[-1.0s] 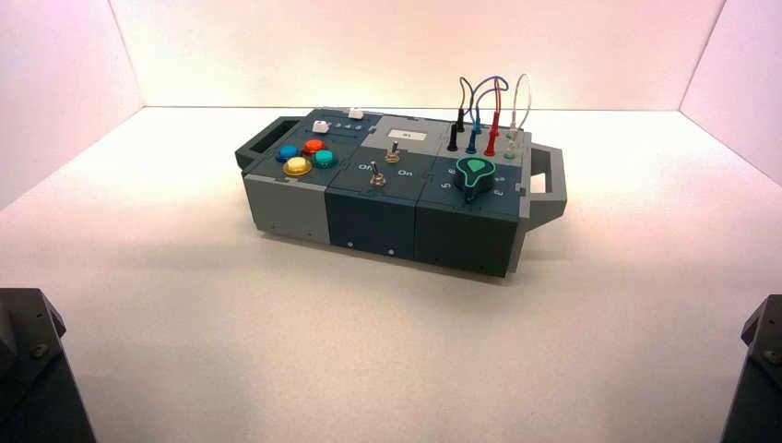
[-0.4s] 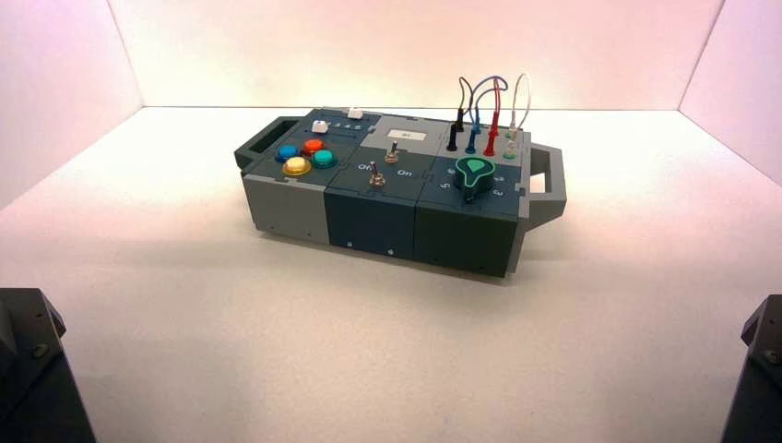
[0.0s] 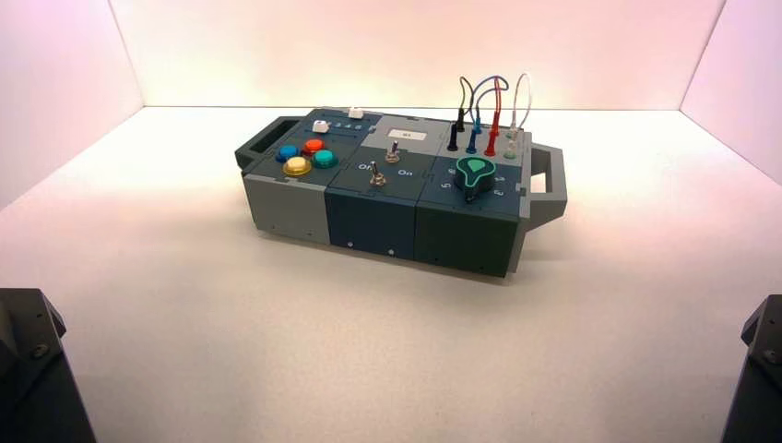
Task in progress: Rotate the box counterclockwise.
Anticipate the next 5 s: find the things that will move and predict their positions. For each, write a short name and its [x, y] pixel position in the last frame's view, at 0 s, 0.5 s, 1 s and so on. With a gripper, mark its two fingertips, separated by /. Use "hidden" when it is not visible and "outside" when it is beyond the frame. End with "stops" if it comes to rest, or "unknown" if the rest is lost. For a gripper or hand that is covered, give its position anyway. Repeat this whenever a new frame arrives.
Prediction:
robot's left gripper: outside outside [258, 11]/[258, 11] [308, 48]/[308, 48] [335, 74]/[335, 74] [335, 95]/[336, 95] [336, 100]/[336, 100] [336, 106]/[336, 106] stops
robot's right gripper: outside outside [581, 33]/[582, 33] [569, 84]/[569, 85] [526, 165]/[527, 165] [491, 200]/[492, 200] [473, 234]/[473, 234] [462, 248]/[463, 248] [460, 249]/[460, 249] [466, 245]/[467, 245] [487, 233]/[487, 233]

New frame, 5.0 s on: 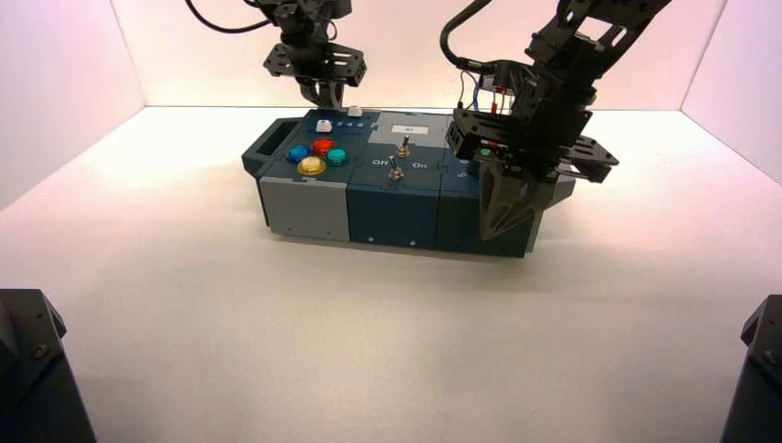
grey and blue control box: [406, 179] [408, 176] [409, 175] [407, 177] [404, 179] [402, 180] [397, 182] [396, 185] stops
robot's left gripper: [336, 111]/[336, 111] [333, 112]/[334, 112] [336, 115]/[337, 115] [331, 121]/[332, 121] [326, 124]/[327, 124] [322, 128]/[322, 128] [317, 132]/[317, 132] [311, 138]/[311, 138] [307, 148]/[308, 148] [307, 147]/[307, 147] [312, 140]/[313, 140]
robot's right gripper: [487, 233]/[487, 233] [498, 224]/[499, 224] [509, 219]/[510, 219] [514, 212]/[515, 212] [511, 209]/[512, 209] [519, 203]/[520, 203] [518, 198]/[519, 198] [522, 197]/[523, 197] [528, 183]/[529, 183] stops

